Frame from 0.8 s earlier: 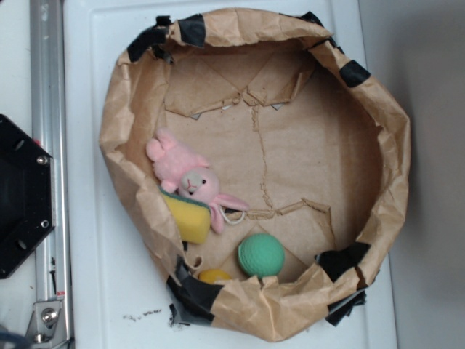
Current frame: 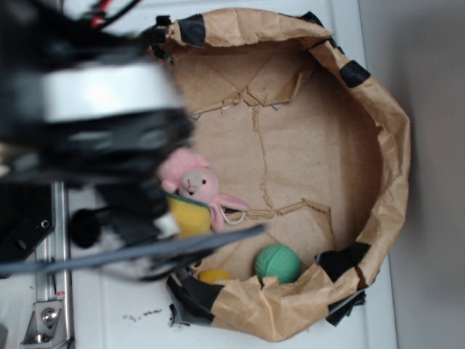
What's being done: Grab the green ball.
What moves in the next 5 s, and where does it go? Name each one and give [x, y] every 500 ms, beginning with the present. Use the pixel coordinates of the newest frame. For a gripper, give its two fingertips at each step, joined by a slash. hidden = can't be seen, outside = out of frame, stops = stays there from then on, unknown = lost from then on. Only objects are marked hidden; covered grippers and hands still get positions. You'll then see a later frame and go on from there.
green ball: [278, 267] [283, 270] [283, 274] hidden hidden [277, 262] [283, 258] [285, 266] [284, 272] [282, 276] [280, 278]
robot's right gripper: [116, 108]/[149, 199] [240, 160]/[290, 221] [248, 228]/[301, 272] [236, 282]/[273, 319] [250, 250]/[265, 270] [258, 165]/[268, 184] [251, 170]/[287, 213] [257, 242]/[307, 293] [259, 269]/[306, 318] [258, 278]/[285, 307] [254, 277]/[271, 298]

